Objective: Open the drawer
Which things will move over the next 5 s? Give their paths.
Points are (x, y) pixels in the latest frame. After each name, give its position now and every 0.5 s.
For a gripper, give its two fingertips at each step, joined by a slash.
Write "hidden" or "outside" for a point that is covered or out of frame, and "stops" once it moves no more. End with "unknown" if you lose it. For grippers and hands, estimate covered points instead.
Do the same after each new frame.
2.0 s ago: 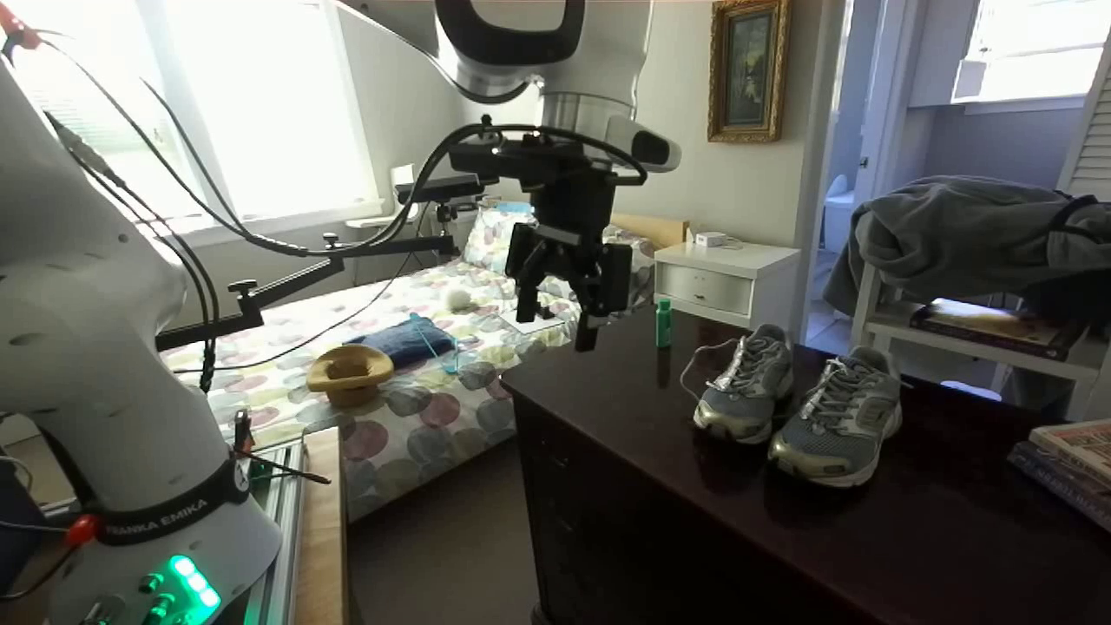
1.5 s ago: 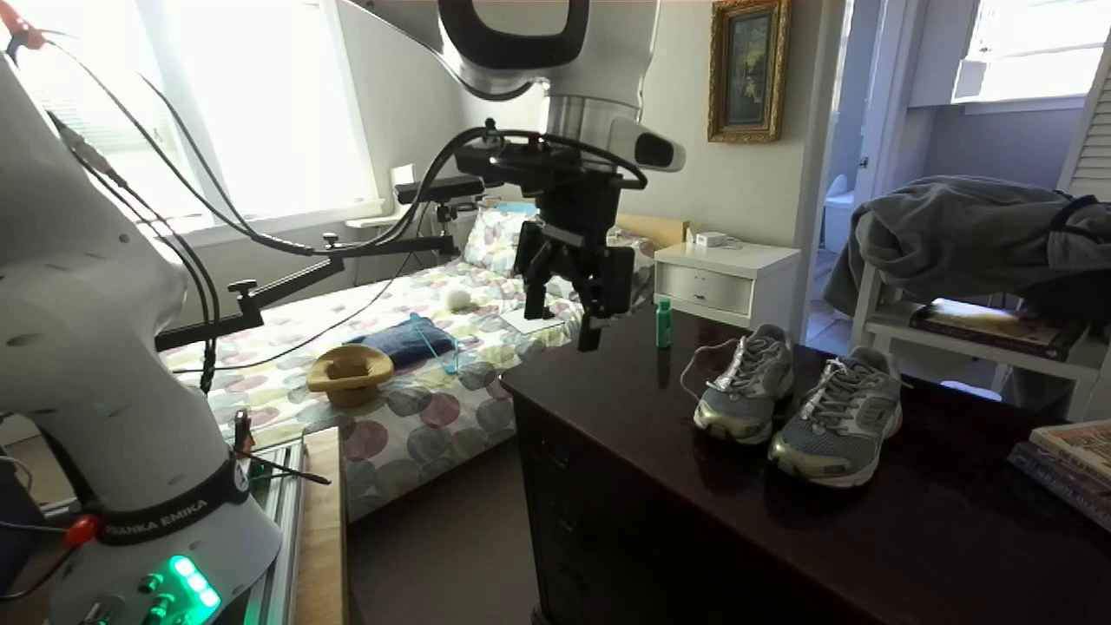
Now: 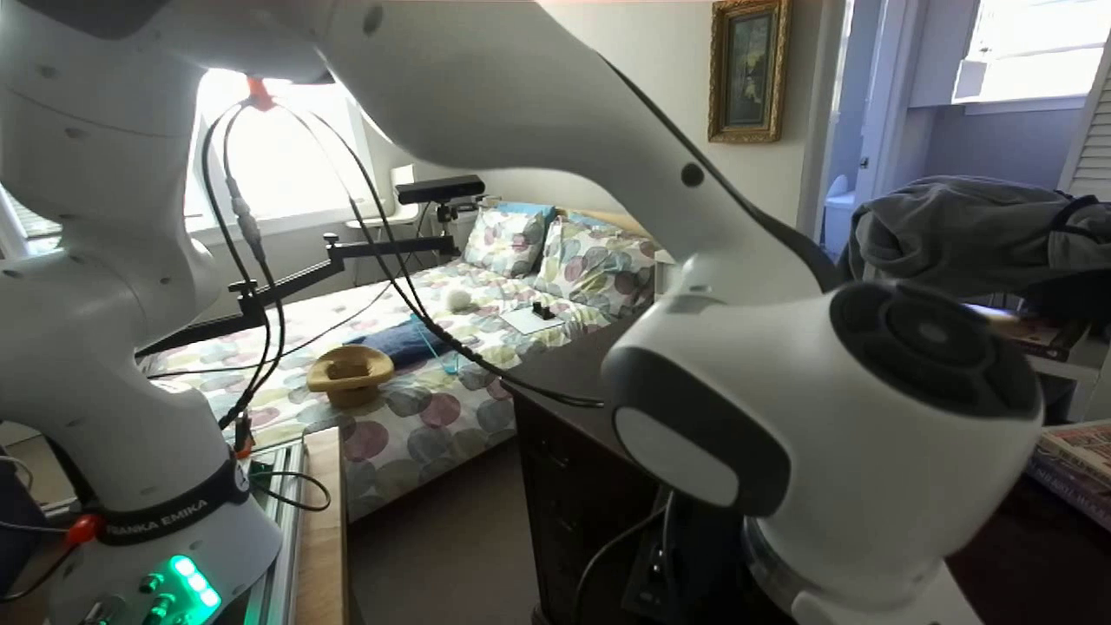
gripper: outside/(772, 601) outside outside outside outside outside outside outside outside outside outside

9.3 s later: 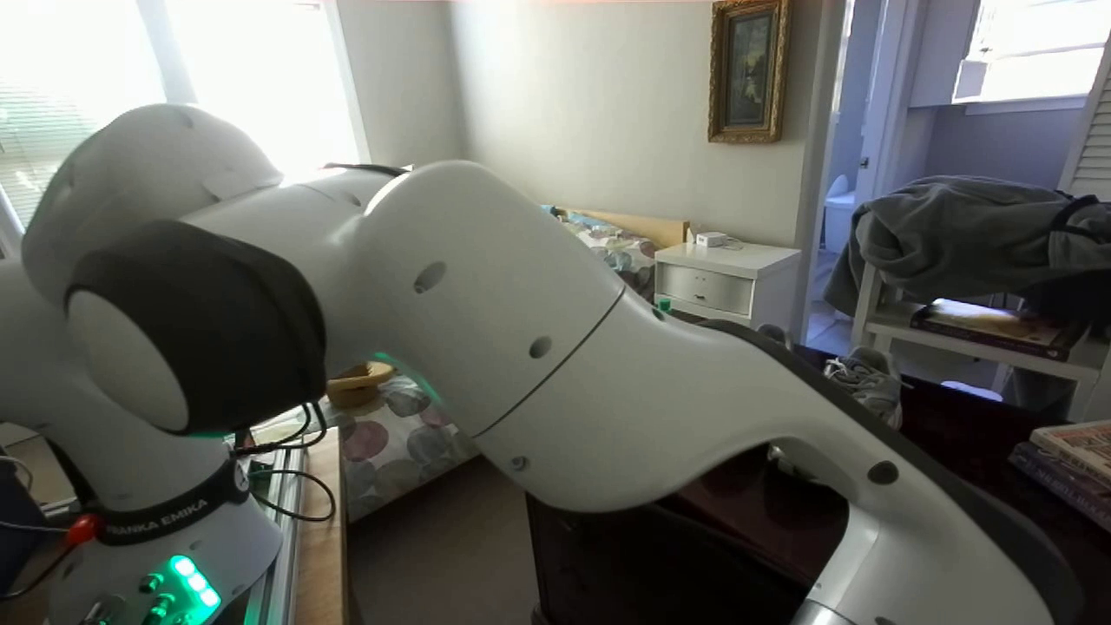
dark wooden dresser drawer: (646, 549) (642, 550) (639, 552) (635, 553) (634, 554) (633, 554) (629, 555) (623, 557) (618, 557) stops

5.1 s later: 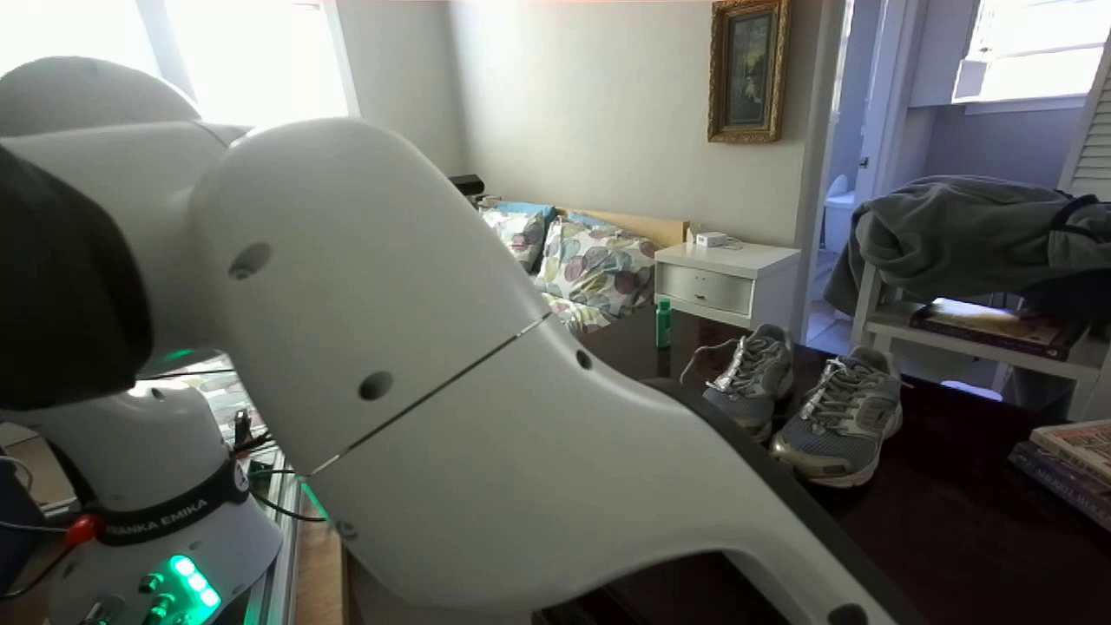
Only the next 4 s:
gripper: outside outside outside outside outside outside outside outside/(654, 565) (736, 623)/(644, 545)

